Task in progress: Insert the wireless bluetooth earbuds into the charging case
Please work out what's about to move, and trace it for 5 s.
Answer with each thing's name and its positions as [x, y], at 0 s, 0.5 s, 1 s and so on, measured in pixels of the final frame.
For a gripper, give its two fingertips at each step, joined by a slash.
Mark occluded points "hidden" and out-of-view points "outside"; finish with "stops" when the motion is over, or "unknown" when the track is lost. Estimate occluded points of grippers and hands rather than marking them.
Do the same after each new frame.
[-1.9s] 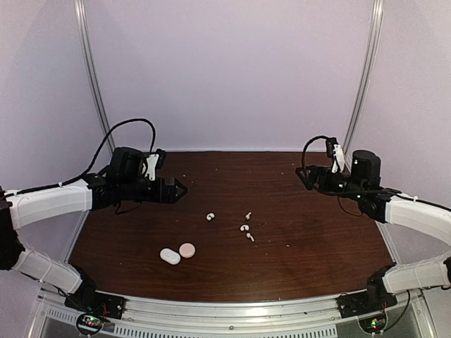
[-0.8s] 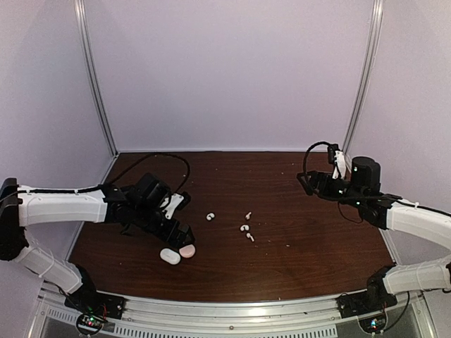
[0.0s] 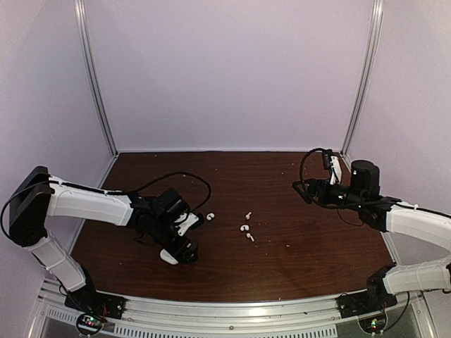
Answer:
pink round charging case: hidden [187, 250] [192, 249] [210, 252] [220, 253] [227, 254] [226, 254] [227, 253] hidden hidden hidden
robot's left gripper: [180, 246]/[196, 260] [177, 246]/[190, 257] [186, 241]/[196, 252] [204, 232]/[210, 245] [211, 233]/[217, 254] [221, 241]/[225, 262] [223, 242]/[225, 262] [226, 246]/[228, 262] [229, 236]/[230, 251] [245, 228]/[247, 247] [256, 205]/[261, 229]
robot's right gripper: [293, 185]/[310, 184] [293, 187]/[309, 186] [288, 193]/[301, 194] [282, 207]/[289, 209] [277, 215]/[283, 216] [285, 207]/[291, 208] [286, 211]/[292, 212] [287, 212]/[292, 213] [287, 215]/[292, 217] [285, 220]/[285, 219] [286, 224]/[273, 220]

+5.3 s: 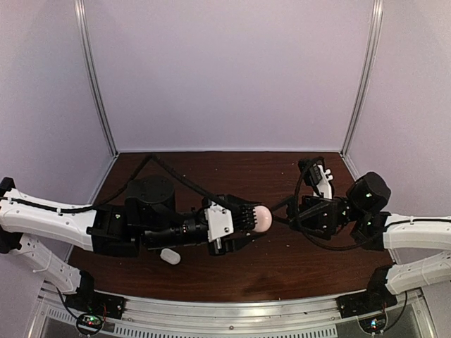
pink round charging case: [260, 219] [267, 230] [273, 240] [273, 244] [270, 239] [269, 240] [268, 242] [270, 242] [272, 242] [269, 237] [261, 217]
robot's left gripper: [260, 206]/[265, 233] [270, 221]/[272, 248] [277, 227]/[278, 252] [277, 230]/[277, 255] [272, 224]/[274, 250] [271, 225]/[274, 251] [269, 226]/[272, 253] [272, 225]/[275, 252] [273, 224]/[277, 252] [271, 225]/[275, 254] [248, 205]/[259, 240]
robot's right gripper: [290, 224]/[266, 214] [278, 237]/[254, 226] [277, 244]/[253, 232] [273, 247]/[253, 235] [271, 246]/[256, 237] [275, 244]/[256, 235] [277, 244]/[254, 235] [282, 240]/[257, 233] [281, 241]/[258, 234] [275, 243]/[256, 236] [260, 214]/[254, 208]

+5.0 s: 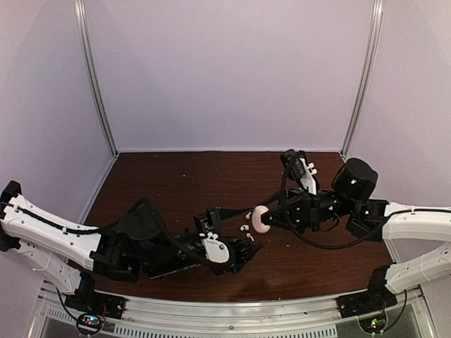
pink round charging case: [261, 219] [261, 192] [264, 186] [265, 186] [265, 186] [262, 185] [256, 186] [254, 190] [256, 189] stops
robot's left gripper: [250, 207]/[260, 242] [234, 193]/[251, 215] [242, 184]/[261, 200] [250, 180]/[268, 192] [261, 184]/[271, 191] [260, 185]/[267, 190] [254, 184]/[258, 192] [256, 189]/[258, 199] [258, 190]/[260, 198] [257, 188]/[259, 196] [257, 186]/[258, 194]
robot's right gripper: [261, 217]/[253, 211] [256, 187]/[261, 186] [261, 179]/[267, 180] [260, 180]/[266, 181] [259, 181]/[266, 182] [259, 180]/[269, 180] [269, 186]/[269, 174] [275, 193]/[268, 179] [268, 199]/[262, 187] [264, 193]/[261, 186] [264, 194]/[259, 184]

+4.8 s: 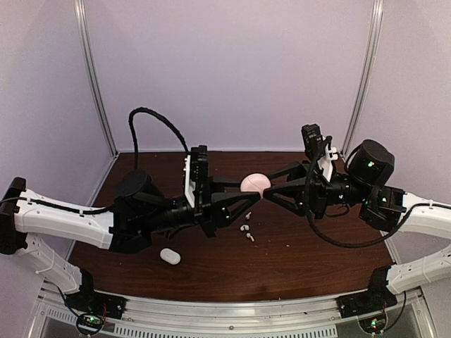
pink round charging case: [256, 186] [255, 186] [254, 192] [253, 194] [252, 199] [252, 204] [251, 207] [250, 207] [248, 210] [244, 214] [243, 215]
robot's left gripper: [257, 186]/[258, 194] [257, 186]/[259, 194] [256, 194]/[258, 203] [254, 194]/[256, 202] [254, 199]/[258, 215] [251, 201]/[256, 220] [256, 210]/[260, 224] [255, 212]/[258, 223] [254, 214]/[256, 221] [249, 218]/[250, 226] [249, 216]/[251, 225]
robot's right gripper: [264, 194]/[259, 184] [262, 192]/[259, 183] [258, 195]/[255, 186] [258, 195]/[256, 188] [256, 200]/[254, 194] [255, 207]/[254, 201] [254, 208]/[254, 202] [253, 209]/[252, 203] [252, 210]/[252, 204] [251, 212]/[252, 195] [249, 216]/[250, 194]

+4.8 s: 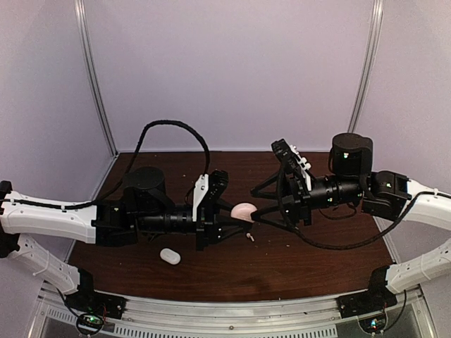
pink round charging case: [244, 213] [242, 217] [239, 222] [225, 226] [216, 226] [214, 232] [213, 236] stops
pink stemmed earbud: [250, 237] [250, 237] [250, 237] [250, 237] [250, 237] [250, 237] [250, 237] [251, 237] [253, 240] [259, 253] [265, 267]
robot's left gripper: [249, 216]/[251, 224] [248, 215]/[250, 224] [244, 226]/[244, 236] [228, 231]/[229, 240] [219, 233]/[221, 241] [218, 238]/[219, 246] [217, 240]/[218, 248] stops
robot's right gripper: [252, 217]/[251, 194] [247, 210]/[250, 189] [245, 206]/[251, 186] [257, 184]/[265, 168] [256, 210]/[266, 202] [251, 230]/[260, 223] [247, 237]/[255, 229] [246, 238]/[251, 232] [248, 238]/[250, 235] [252, 252]/[255, 249] [261, 269]/[264, 263]

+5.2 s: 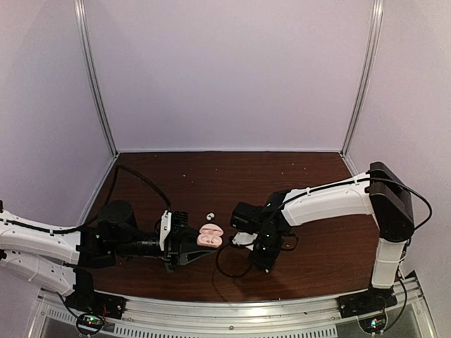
pink round charging case: [210, 236] [209, 237] [204, 231] [201, 235] [214, 237] [216, 241] [216, 240] [216, 239] [216, 237] [217, 231] [217, 218]
pink stemmed earbud: [266, 268] [266, 268] [259, 249] [265, 184] [253, 201] [234, 225] [221, 234] [215, 237] [214, 239] [214, 233] [215, 220]
robot's left gripper: [215, 240]/[215, 249] [213, 240]/[214, 249] [209, 235]/[211, 243] [207, 238]/[208, 247] [223, 243]/[222, 253] [226, 250]/[222, 259] [226, 248]/[221, 256] [226, 246]/[221, 255] [226, 245]/[221, 253] [228, 239]/[224, 248] [225, 221]/[224, 230]
robot's right gripper: [260, 269]/[264, 262] [261, 267]/[264, 263] [255, 245]/[257, 242] [260, 176]/[262, 172] [248, 202]/[249, 196] [226, 234]/[226, 226] [216, 234]/[217, 227] [212, 240]/[212, 232] [210, 248]/[211, 232] [211, 256]/[213, 226] [225, 216]/[247, 166]

